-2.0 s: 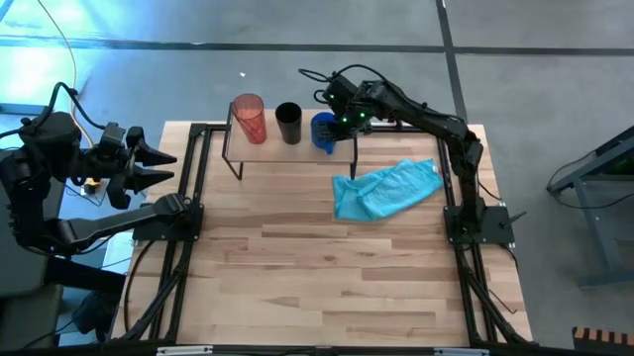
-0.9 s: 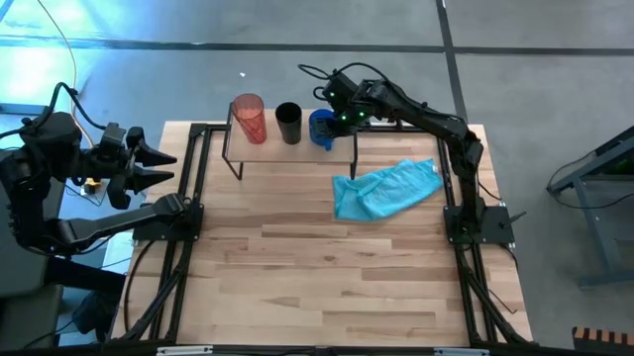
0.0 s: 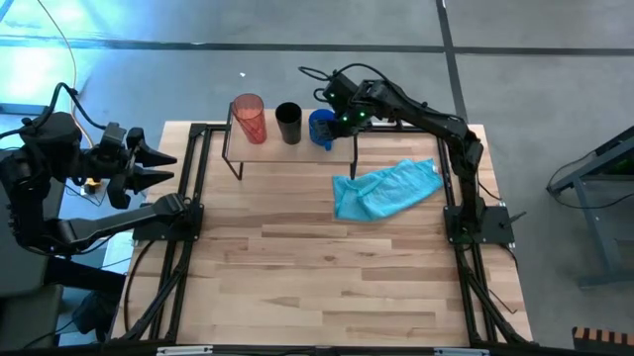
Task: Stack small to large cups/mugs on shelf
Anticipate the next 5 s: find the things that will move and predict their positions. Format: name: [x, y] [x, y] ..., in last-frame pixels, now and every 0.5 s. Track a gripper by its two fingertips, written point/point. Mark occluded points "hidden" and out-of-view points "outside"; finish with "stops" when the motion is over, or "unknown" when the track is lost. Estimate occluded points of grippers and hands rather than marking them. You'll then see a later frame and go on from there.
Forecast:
robot's right gripper: [324, 138]/[333, 137] [324, 137]/[335, 135] [322, 138]/[332, 136] [318, 137]/[329, 136] [322, 140]/[333, 139] [322, 141]/[330, 140] [319, 144]/[329, 143] [315, 148]/[325, 146] [317, 146]/[328, 145] [329, 135]/[339, 133] [358, 127]/[365, 119]

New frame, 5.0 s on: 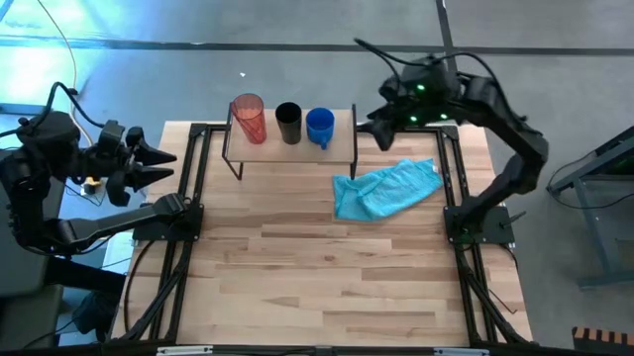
robot's left gripper: [178, 160]/[175, 172] [174, 146]/[170, 161] [199, 143]/[197, 161] [201, 155]/[198, 171] [208, 139]/[208, 152] [219, 138]/[218, 148] [228, 148]/[226, 158] [233, 164]/[229, 175] [244, 176]/[241, 187] [247, 186]/[245, 198] [249, 190]/[248, 201]
robot's right gripper: [358, 127]/[365, 119] [371, 127]/[375, 113] [368, 130]/[371, 113] [392, 140]/[394, 124] [401, 159]/[403, 145] [394, 174]/[394, 160] [383, 182]/[383, 168] [388, 181]/[388, 168] [389, 183]/[389, 169] [396, 180]/[396, 167] [401, 177]/[401, 164]

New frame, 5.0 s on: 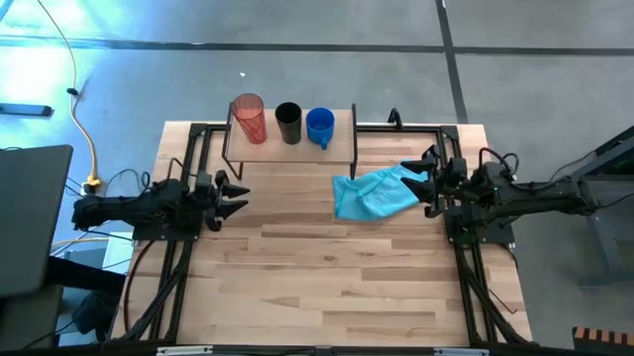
robot's left gripper: [249, 190]/[248, 201] [253, 193]/[252, 202] [251, 189]/[251, 199] [251, 191]/[250, 202] [252, 194]/[250, 205] [251, 195]/[249, 207] [251, 196]/[249, 208] [252, 201]/[249, 214] [252, 202]/[250, 215] stops
robot's right gripper: [401, 177]/[401, 164] [395, 182]/[394, 170] [389, 195]/[388, 182] [392, 203]/[391, 189] [404, 206]/[401, 193] [397, 214]/[394, 201] [399, 207]/[398, 195] [398, 211]/[397, 199] [393, 209]/[393, 197] stops

